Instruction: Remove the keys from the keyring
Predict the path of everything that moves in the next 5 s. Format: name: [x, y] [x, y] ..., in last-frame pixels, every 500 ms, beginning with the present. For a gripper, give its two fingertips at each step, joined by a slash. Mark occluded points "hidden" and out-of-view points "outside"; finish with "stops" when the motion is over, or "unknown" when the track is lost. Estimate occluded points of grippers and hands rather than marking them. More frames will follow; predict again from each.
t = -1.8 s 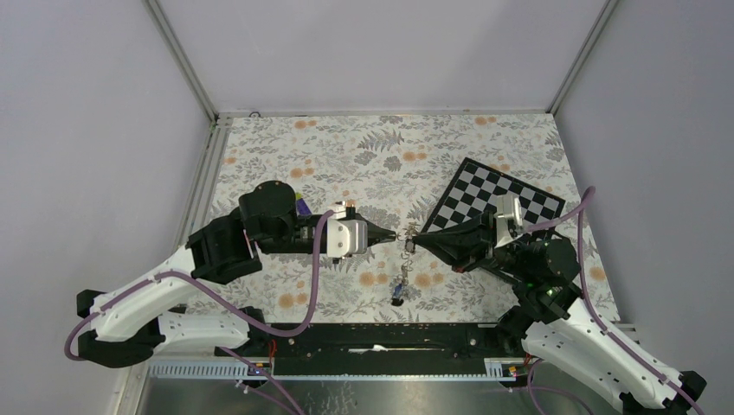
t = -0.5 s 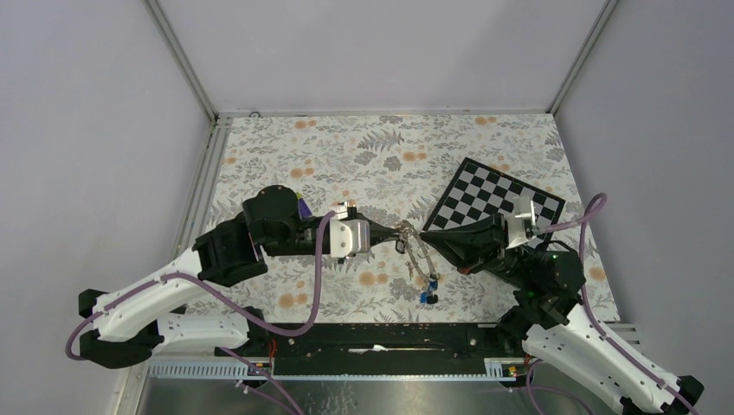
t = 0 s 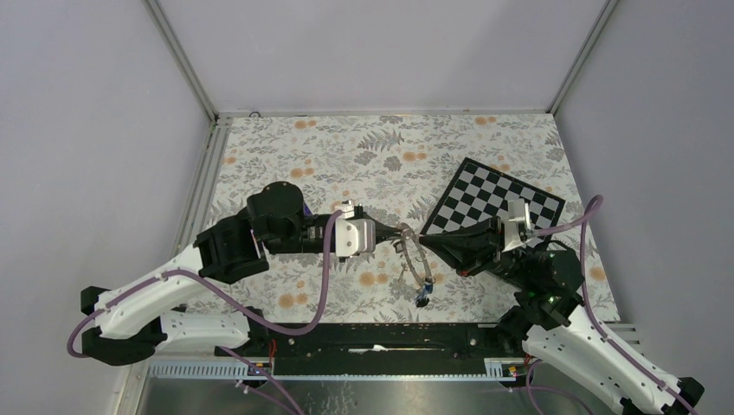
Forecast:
large metal keyring with tagged keys: [415, 261] [412, 263] [411, 265] [406, 265] [408, 265] [412, 264] [416, 261] [411, 265] [401, 271] [395, 277] [391, 273]
robot's right gripper: [420, 236]/[420, 236] [417, 237]/[417, 237] [412, 236]/[412, 236] [413, 240]/[413, 240] [418, 239]/[418, 239] [423, 236]/[423, 236] [428, 230]/[428, 230] [423, 235]/[423, 235] [403, 249]/[403, 249] [400, 250]/[400, 249] [402, 249]/[400, 233]

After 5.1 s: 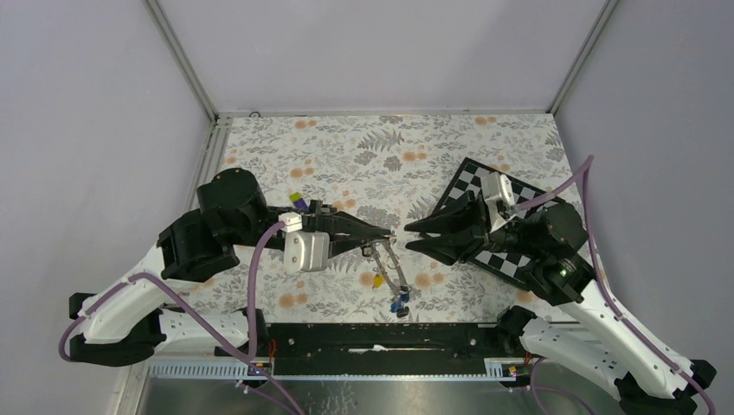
large metal keyring with tagged keys: [390, 272] [403, 247] [410, 220] [407, 215] [409, 222] stops
robot's left gripper: [393, 237]/[393, 237] [405, 209]/[405, 209] [413, 190]/[413, 190] [415, 188]/[415, 188] [420, 189]/[420, 189] [421, 188]/[421, 188] [421, 188]/[421, 188] [412, 179]/[412, 179] stops
robot's right gripper: [406, 242]/[405, 226] [426, 218]/[432, 201] [426, 225]/[438, 193] [410, 222]/[427, 176] [404, 209]/[416, 178] [408, 203]/[413, 190] [409, 203]/[410, 199] [414, 200]/[415, 196] [410, 197]/[410, 193] [420, 203]/[424, 192] [432, 213]/[438, 193]

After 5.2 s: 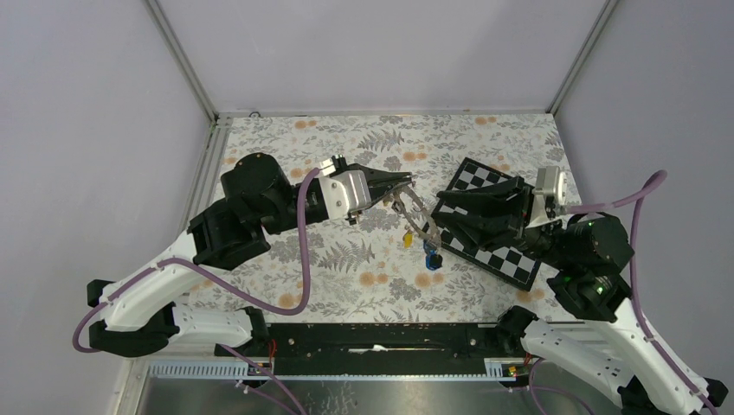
large metal keyring with tagged keys: [416, 220] [416, 220] [414, 221] [412, 222] [415, 235] [412, 223] [416, 219] [419, 218] [409, 234] [404, 234] [403, 237]
robot's left gripper: [413, 179]/[413, 179] [416, 182]/[416, 182] [418, 192]/[418, 192] [418, 191]/[418, 191] [419, 191]/[419, 191] [420, 183]/[420, 183] [423, 184]/[423, 184] [425, 188]/[425, 188] [427, 203]/[427, 203] stops
robot's right gripper: [430, 209]/[436, 190] [424, 187]/[428, 177] [424, 187]/[427, 179] [416, 194]/[419, 185] [416, 198]/[419, 188] [435, 216]/[437, 201] [418, 234]/[420, 214] [421, 228]/[425, 208] [420, 227]/[425, 207] [418, 221]/[422, 205] [417, 219]/[420, 206]

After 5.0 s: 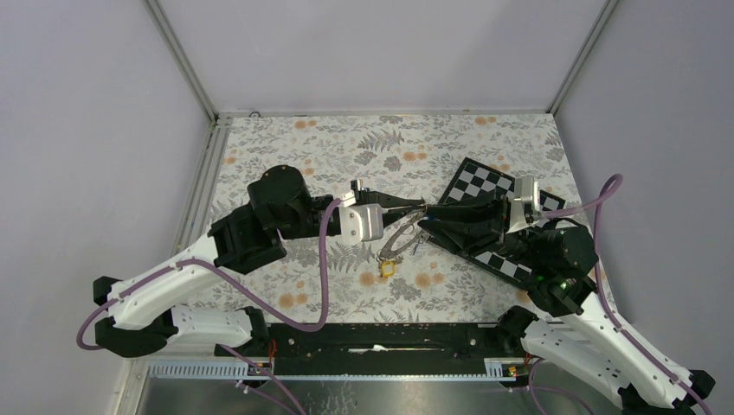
large metal keyring with tagged keys: [403, 237] [406, 237] [410, 236] [413, 236] [414, 237] [415, 239] [421, 247] [424, 252] [420, 257] [403, 285] [400, 284]
robot's left gripper: [427, 207]/[427, 207] [427, 203]/[427, 203] [427, 200]/[427, 200] [432, 196]/[432, 196] [432, 196]/[432, 196] [433, 205]/[433, 205] [427, 229]/[427, 229] [407, 221]/[407, 221] [365, 213]/[365, 213] [353, 252]/[353, 252] [347, 262]/[347, 262]
robot's right gripper: [417, 219]/[420, 206] [417, 217]/[418, 209] [417, 208]/[417, 208] [420, 217]/[420, 217] [422, 218]/[422, 218] [425, 222]/[425, 222] [432, 228]/[432, 228] [440, 232]/[440, 232] [430, 231]/[430, 231] [409, 264]/[409, 264] [393, 251]/[393, 251]

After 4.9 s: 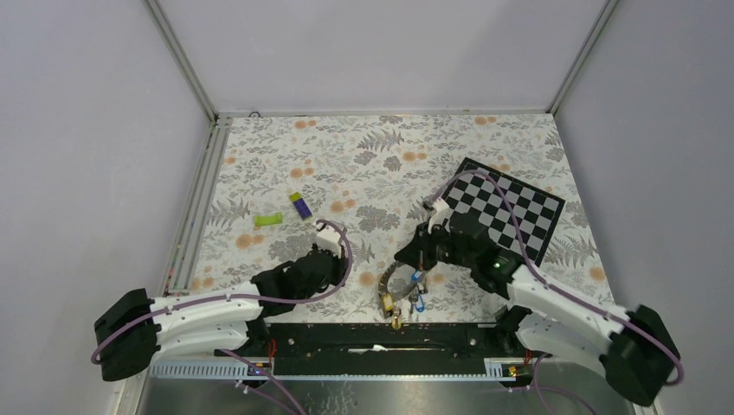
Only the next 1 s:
robot's left gripper: [350, 259]/[350, 259] [338, 268]/[343, 269] [321, 250]/[353, 253]
robot's right gripper: [396, 257]/[396, 257] [392, 248]/[397, 246] [392, 233]/[415, 227]

